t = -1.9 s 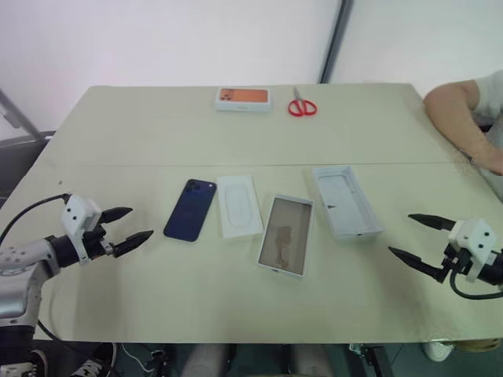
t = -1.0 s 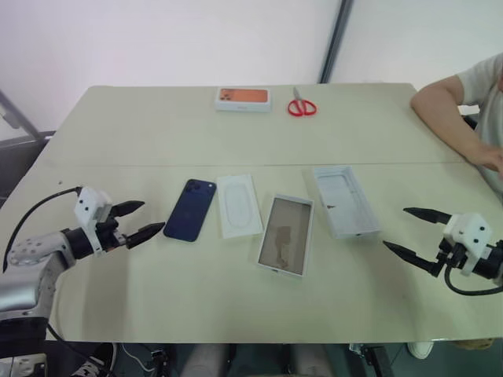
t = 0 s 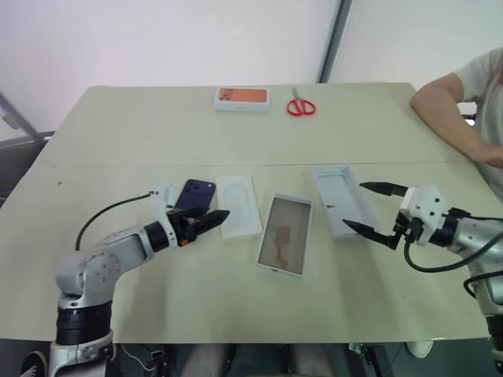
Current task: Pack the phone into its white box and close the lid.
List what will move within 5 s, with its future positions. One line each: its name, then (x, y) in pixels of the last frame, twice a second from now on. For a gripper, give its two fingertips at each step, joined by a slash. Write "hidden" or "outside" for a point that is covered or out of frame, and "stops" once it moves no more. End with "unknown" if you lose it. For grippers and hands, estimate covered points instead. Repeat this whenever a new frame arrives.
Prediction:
white insert tray: (240, 206) (243, 205) (246, 204) (250, 200) (243, 191) (243, 186) (244, 176) (255, 184) (270, 192) (274, 197) (274, 199)
white box base with brown interior: (286, 236) (289, 236) (291, 236) (295, 236) (295, 236) (294, 229) (280, 206) (278, 203) stops
left gripper: (209, 208)/(230, 212) (220, 215)/(235, 215) (230, 221)/(239, 218) (237, 221)/(240, 218) (230, 213)/(233, 210) (230, 208)/(232, 205) (231, 198)/(234, 195) (241, 206)/(244, 203) (256, 213)/(259, 211) (254, 210)/(262, 209) (245, 203)/(260, 205)
right gripper: (358, 185)/(342, 219) (352, 184)/(335, 219) (345, 183)/(329, 218) (343, 183)/(326, 218) (306, 222)/(295, 260) (289, 251)/(286, 269) (278, 236)/(276, 242) (290, 205)/(285, 230) (316, 195)/(307, 222) (313, 191)/(302, 216) (301, 184)/(291, 204)

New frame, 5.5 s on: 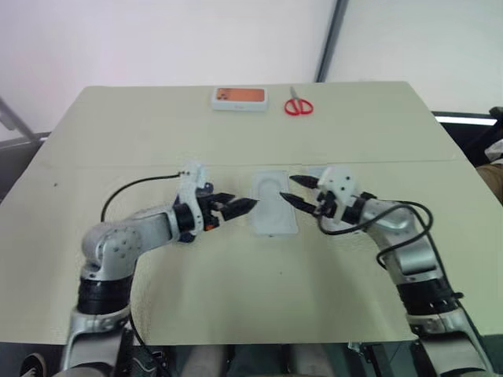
white insert tray: (273, 201) (273, 201) (270, 207) (268, 207) (269, 207) (271, 207) (271, 207) (272, 207) (269, 213) stops
white box base with brown interior: (274, 203) (273, 203) (270, 209) (268, 208) (269, 208) (271, 208) (271, 209) (272, 208) (269, 215) stops
white box lid with blue phone picture: (340, 201) (342, 200) (344, 200) (342, 200) (343, 200) (343, 200) (342, 200) (344, 201) (341, 209) stops
left gripper: (237, 196)/(259, 200) (212, 193)/(233, 208) (215, 191)/(237, 207) (218, 189)/(239, 207) (220, 191)/(241, 208) (223, 193)/(244, 210) (224, 210)/(235, 219) (239, 219)/(243, 221) (245, 217)/(248, 219) stops
right gripper: (288, 177)/(279, 192) (259, 202)/(259, 204) (262, 216)/(261, 218) (261, 210)/(260, 213) (262, 200)/(261, 202) (262, 189)/(261, 191) (295, 199)/(293, 202) (304, 215)/(302, 217) (292, 225)/(291, 227) (291, 214)/(290, 216) (291, 207)/(289, 209)

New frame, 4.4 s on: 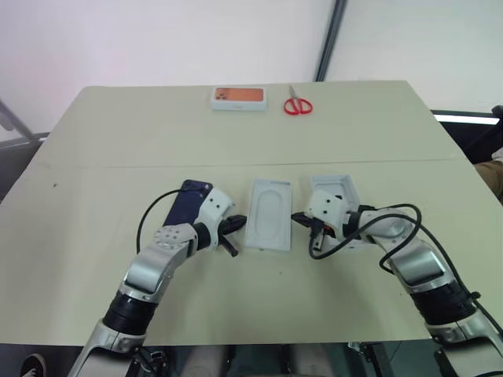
dark blue phone: (186, 210) (186, 210) (186, 210) (186, 210) (186, 210) (186, 210) (186, 210) (187, 208) (189, 205) (190, 202) (195, 194)
left gripper: (245, 217)/(248, 219) (245, 217)/(248, 219) (240, 215)/(242, 217) (218, 203)/(226, 209) (176, 191)/(188, 197) (158, 201)/(164, 198) (169, 209)/(176, 204) (183, 211)/(191, 207) (189, 213)/(195, 209) (194, 215)/(198, 211) (199, 207)/(203, 203)
right gripper: (292, 215)/(291, 218) (290, 208)/(288, 210) (295, 201)/(293, 204) (287, 186)/(280, 200) (249, 177)/(238, 197) (211, 195)/(209, 200) (203, 209)/(202, 214) (198, 209)/(197, 214) (200, 210)/(199, 215) (202, 210)/(200, 215) (224, 217)/(222, 230)

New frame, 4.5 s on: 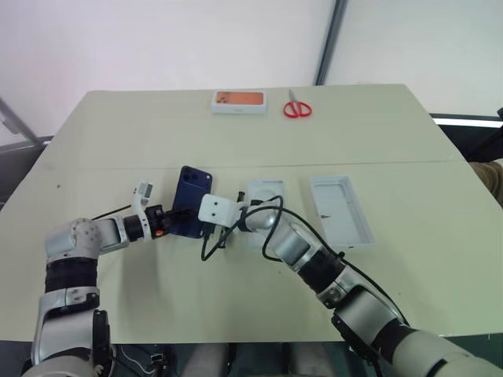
dark blue phone: (190, 202) (195, 194) (200, 187) (207, 181) (210, 182) (211, 179) (218, 185) (234, 206) (246, 215) (252, 214) (249, 218)
white insert tray: (269, 214) (269, 213) (268, 213) (268, 212) (266, 212) (254, 217) (246, 219) (248, 217) (249, 217) (250, 217) hidden
white box base with brown interior: (268, 214) (268, 214) (268, 214) (268, 214) (266, 213) (254, 218) (246, 220) stops
left gripper: (194, 215)/(198, 211) (199, 207)/(203, 203) (205, 199)/(208, 195) (212, 193)/(215, 189) (215, 195)/(219, 191) (216, 191)/(219, 187) (224, 197)/(227, 193) (238, 215)/(242, 211) (248, 222)/(254, 217) (248, 218)/(256, 211) (232, 217)/(240, 211)
right gripper: (202, 210)/(200, 215) (224, 217)/(222, 230) (245, 225)/(244, 244) (263, 235)/(261, 249) (261, 235)/(258, 248) (248, 239)/(247, 261) (248, 229)/(247, 258) (274, 210)/(271, 238) (291, 212)/(285, 238) (289, 211)/(284, 237) (288, 210)/(282, 235)

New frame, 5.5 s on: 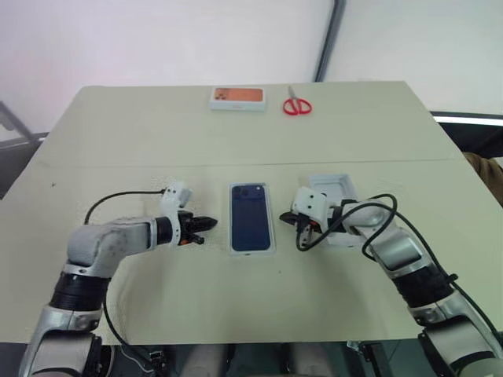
dark blue phone: (251, 218) (281, 217) (302, 216) (302, 217) (302, 217) (303, 217) (305, 217) (306, 217) (306, 217) (304, 216) (299, 215)
white box base with brown interior: (251, 219) (282, 218) (303, 218) (303, 218) (303, 218) (304, 218) (306, 218) (307, 218) (307, 218) (304, 218) (300, 217)
white box lid with blue phone picture: (339, 211) (350, 213) (362, 213) (362, 212) (365, 212) (371, 213) (375, 213) (377, 213) (378, 213) (375, 212) (368, 209)
left gripper: (215, 221)/(219, 222) (257, 220)/(259, 221) (277, 217)/(280, 218) (277, 218)/(279, 220) (275, 220)/(277, 221) (276, 218)/(279, 219) (280, 215)/(282, 216) (263, 204)/(273, 214) (244, 194)/(258, 216) (241, 195)/(252, 223) (244, 197)/(255, 225)
right gripper: (280, 216)/(279, 218) (302, 211)/(301, 214) (322, 213)/(321, 215) (322, 212)/(321, 214) (321, 205)/(321, 208) (327, 203)/(326, 206) (330, 210)/(329, 212) (345, 199)/(332, 211) (357, 198)/(337, 215) (353, 219)/(340, 225) (351, 220)/(345, 224)

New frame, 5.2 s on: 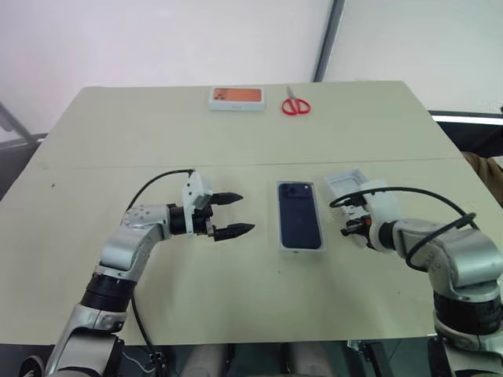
white box lid with blue phone picture: (364, 207) (326, 161) (274, 163) (260, 195) (264, 207) (275, 211) (284, 216) (290, 219) (290, 219) (294, 217) (309, 210)
left gripper: (244, 197)/(255, 225) (232, 182)/(247, 206) (222, 173)/(237, 190) (228, 185)/(233, 189) (249, 202)/(251, 204) (258, 205)/(260, 207) (257, 207)/(259, 210) (252, 216)/(254, 218) (259, 223)/(261, 225) (266, 218)/(268, 220) (280, 206)/(282, 208)
right gripper: (351, 220)/(346, 224) (316, 175)/(312, 175) (270, 175)/(267, 172) (257, 202)/(254, 199) (265, 211)/(258, 204) (290, 190)/(292, 184) (308, 192)/(308, 191) (315, 198)/(314, 200) (311, 203)/(310, 205) (314, 203)/(313, 205) (329, 201)/(327, 204)

